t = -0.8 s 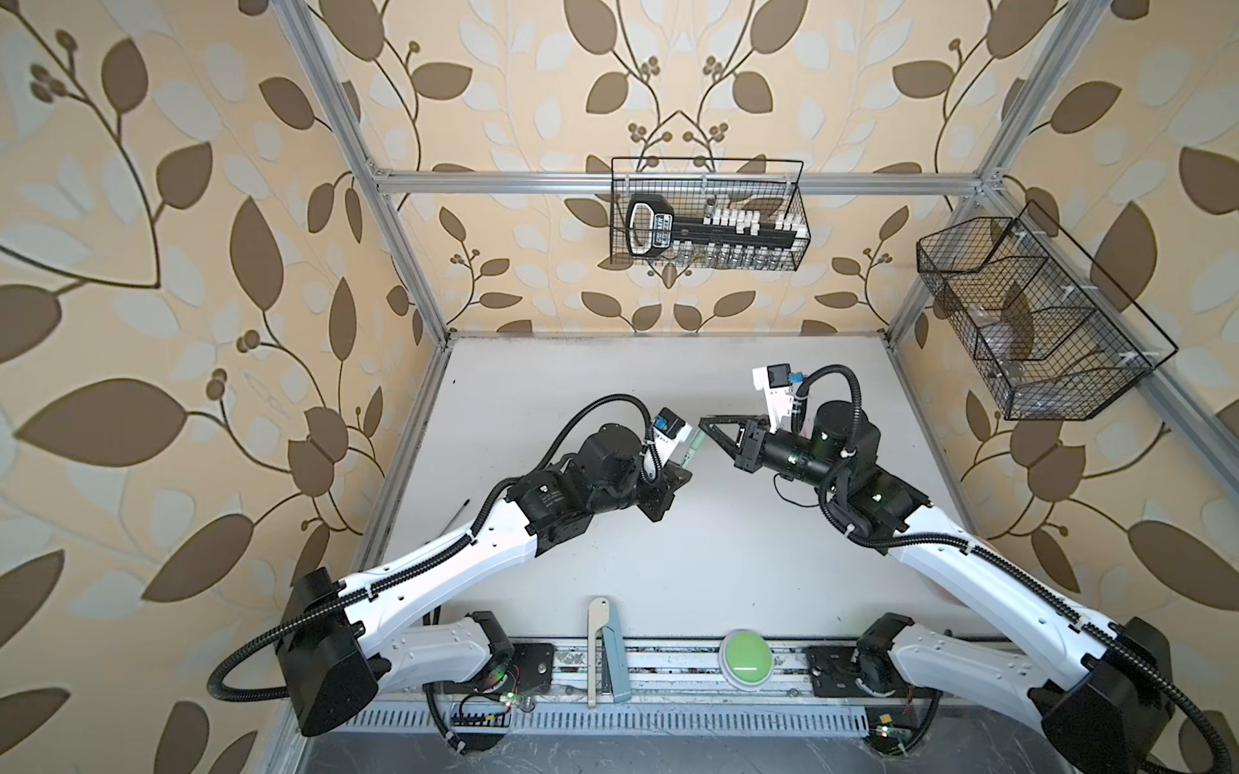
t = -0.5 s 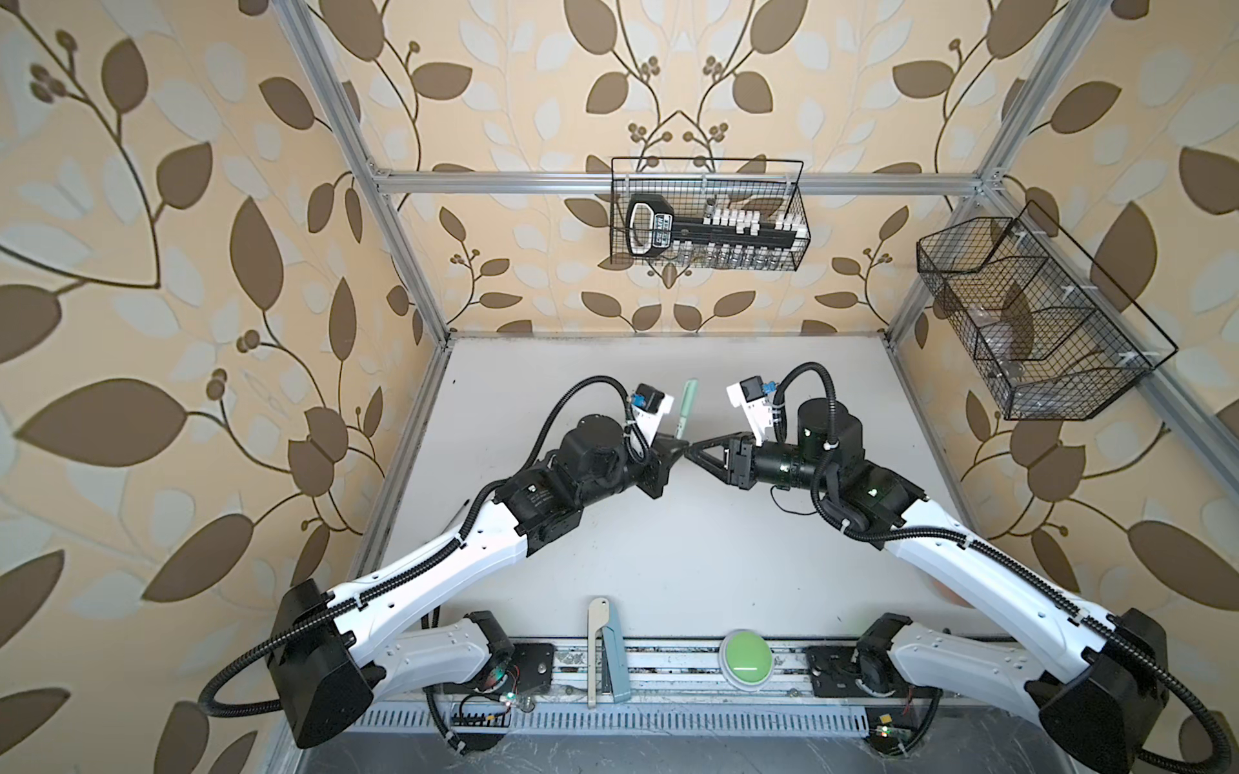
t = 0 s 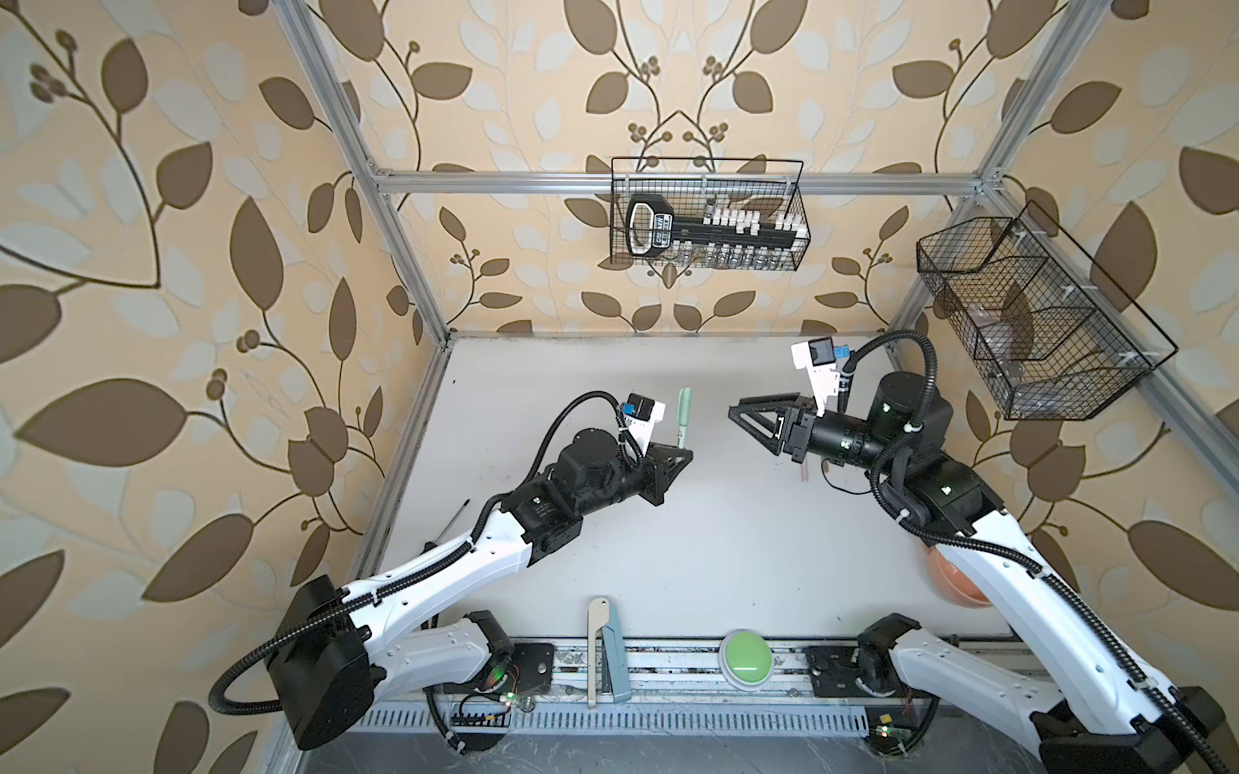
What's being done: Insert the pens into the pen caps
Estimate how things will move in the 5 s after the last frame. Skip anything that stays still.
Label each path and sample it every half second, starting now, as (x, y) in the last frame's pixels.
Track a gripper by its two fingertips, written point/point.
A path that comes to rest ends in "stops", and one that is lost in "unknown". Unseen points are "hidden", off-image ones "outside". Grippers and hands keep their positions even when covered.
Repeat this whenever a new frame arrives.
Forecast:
light green pen with cap: (683, 422) (695, 432) (704, 437) (701, 428) (699, 418) (701, 414) (715, 420) (746, 419) (770, 455) stops
robot's left gripper: (687, 453)/(691, 455) (705, 469)/(709, 472) (707, 472)/(710, 475) (696, 471)/(700, 475) (698, 423)/(702, 425) (706, 447)/(710, 449) (714, 456)/(717, 458) (651, 448)/(697, 460) (529, 466)/(587, 464) (516, 471)/(574, 469) (466, 480)/(519, 467)
robot's right gripper: (730, 412)/(739, 405) (702, 413)/(711, 408) (700, 416)/(702, 415) (703, 428)/(704, 426) (701, 453)/(713, 446) (698, 434)/(711, 428) (697, 424)/(700, 423) (742, 405)/(744, 405) (764, 454)/(767, 454) (760, 449)/(772, 450) (791, 414)/(820, 416)

